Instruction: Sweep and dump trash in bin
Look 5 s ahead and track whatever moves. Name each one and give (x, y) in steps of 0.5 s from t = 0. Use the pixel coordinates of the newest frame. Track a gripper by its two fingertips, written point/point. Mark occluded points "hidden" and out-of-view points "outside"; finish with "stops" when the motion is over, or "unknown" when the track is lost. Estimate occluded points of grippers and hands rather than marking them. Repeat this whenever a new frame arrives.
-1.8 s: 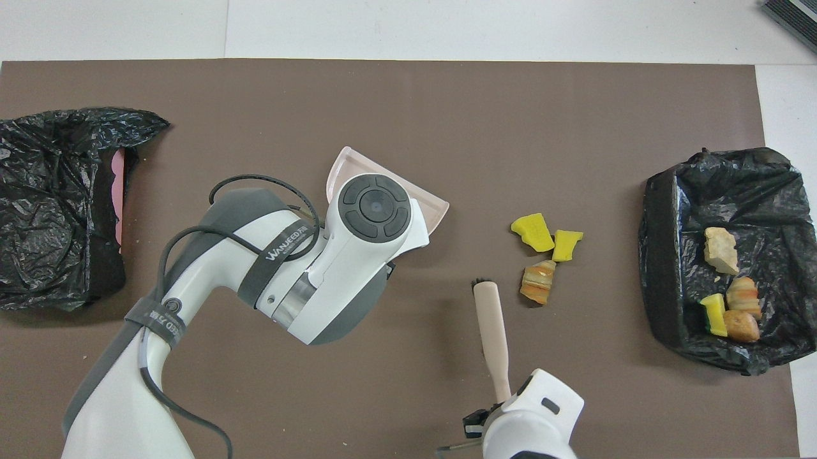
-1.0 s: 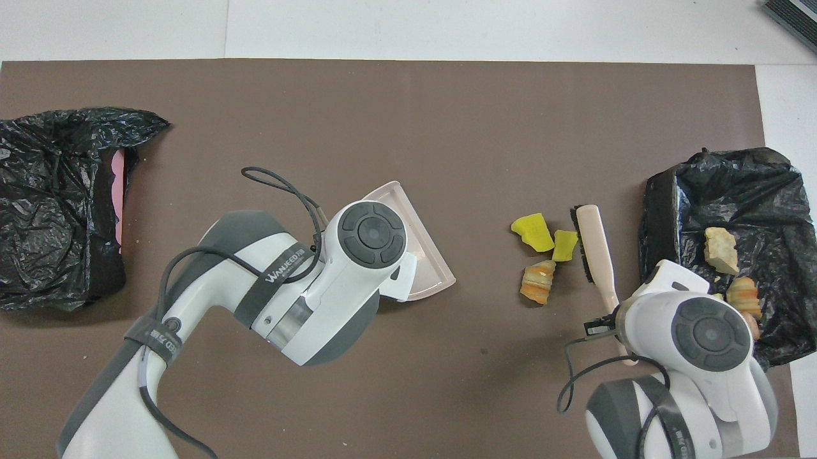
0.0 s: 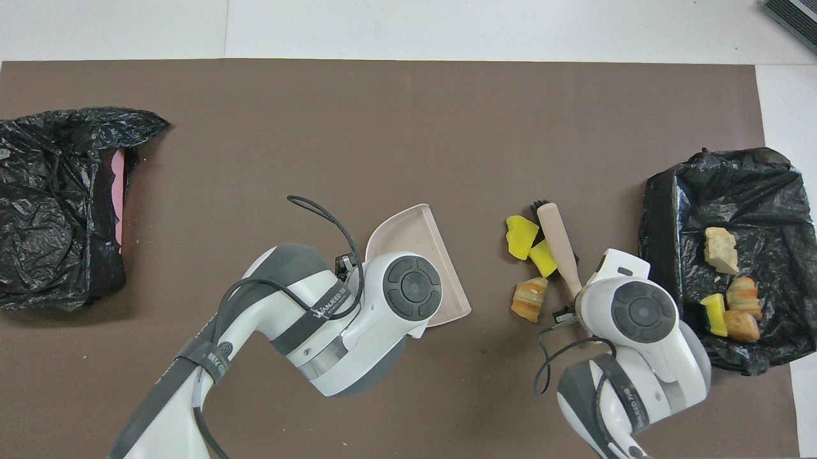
beige dustpan: (403, 277) (403, 277) (403, 277) (394, 281) (378, 297) (374, 313) (380, 324) (380, 330) (378, 331) (374, 325) (367, 316)
beige hand brush: (564, 260) (510, 282) (481, 298) (493, 318) (521, 343) (521, 356) (506, 356) (463, 354) (435, 349) (443, 360) (459, 380)
larger yellow sponge piece: (521, 236) (468, 257) (437, 267) (419, 273) (407, 295) (403, 314) (405, 324) (405, 331) (384, 324) (368, 313) (360, 302)
smaller yellow sponge piece: (544, 258) (490, 281) hidden hidden hidden hidden hidden hidden hidden hidden (378, 334)
striped bread piece: (529, 298) (490, 324) (469, 335) (466, 337) (467, 337) (467, 337) (467, 337) (442, 335) (412, 312) (398, 293) (391, 281)
robot's left gripper: (348, 302)/(343, 287) (348, 303)/(343, 287) (348, 303)/(343, 287) (336, 302)/(331, 285) (309, 319)/(306, 301) (312, 333)/(310, 315) (313, 341)/(312, 323) (318, 350)/(316, 332) (316, 351)/(315, 333) (317, 354)/(315, 336) (310, 346)/(307, 329)
robot's right gripper: (585, 302)/(573, 306) (527, 329)/(515, 333) (476, 341)/(463, 344) (513, 377)/(498, 380) (541, 408)/(526, 409) (533, 416)/(519, 417) (522, 409)/(508, 410) (473, 405)/(460, 406) (431, 405)/(418, 405) (449, 421)/(434, 421) (478, 445)/(463, 446)

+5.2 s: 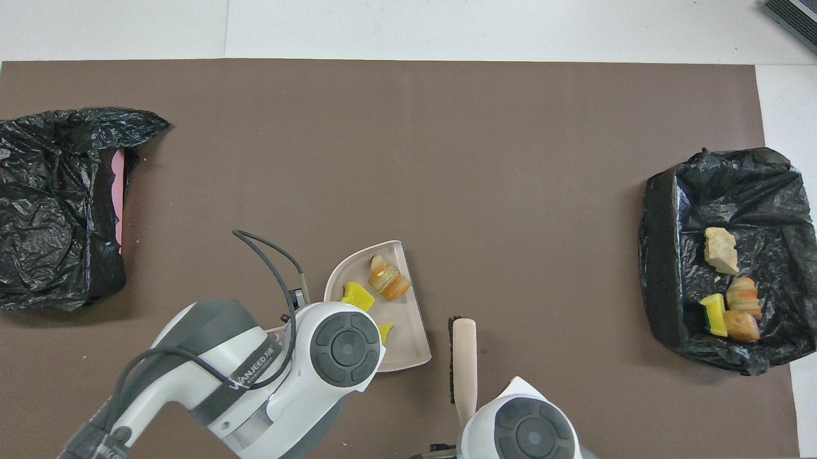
beige dustpan: (365, 312) (272, 268) (120, 255) (18, 257) (0, 255) hidden hidden hidden (28, 232) (167, 216) (282, 210)
beige hand brush: (465, 386) (438, 401) (431, 405) stops
larger yellow sponge piece: (357, 298) (256, 265) (108, 255) (15, 260) hidden hidden (15, 242) (12, 247) hidden hidden (10, 249)
smaller yellow sponge piece: (378, 334) (284, 304) (139, 295) (47, 301) hidden hidden (4, 274) (7, 279) (8, 280) hidden (8, 280)
striped bread piece: (388, 277) (297, 232) (148, 218) (54, 221) hidden hidden (52, 222) (53, 222) hidden hidden (54, 222)
robot's left gripper: (301, 337)/(297, 320) (188, 297)/(184, 277) (0, 288)/outside outside outside outside outside outside outside (117, 283)/(97, 273) (283, 273)/(264, 271)
robot's right gripper: (478, 454)/(463, 454) outside outside outside (449, 440)/(408, 441) (482, 349)/(430, 342) (544, 283)/(490, 273) (588, 237)/(528, 225) (620, 228)/(556, 217) (698, 209)/(628, 202) outside/(744, 211)

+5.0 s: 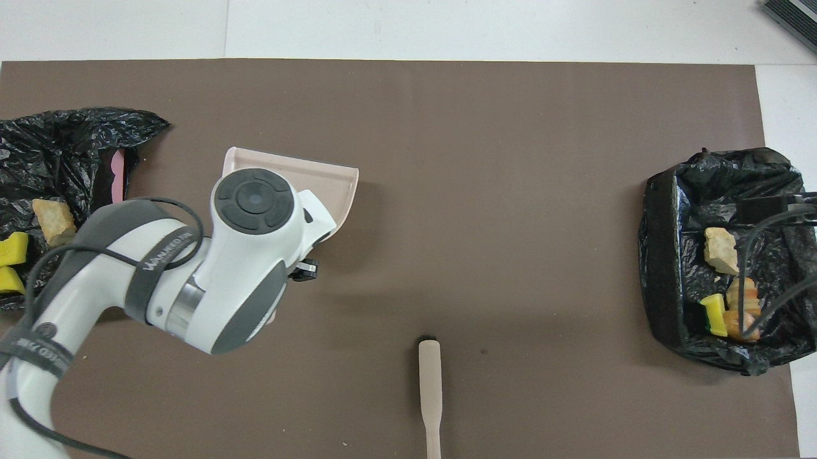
beige dustpan: (283, 210) (376, 210) (421, 196) (431, 201) stops
robot's left gripper: (284, 274)/(266, 271) (391, 270)/(374, 271) (441, 253)/(424, 255) (442, 258)/(424, 258) (443, 236)/(394, 240) (343, 221)/(286, 230) (218, 223)/(151, 222) (71, 229)/outside (38, 234)/outside (38, 254)/outside (39, 267)/outside
robot's right gripper: outside/(745, 212) outside/(774, 217) outside/(782, 219) outside/(780, 219) outside/(781, 219) outside/(775, 247) outside/(779, 261) outside/(769, 260) outside/(769, 260) outside/(773, 254) outside/(777, 253)

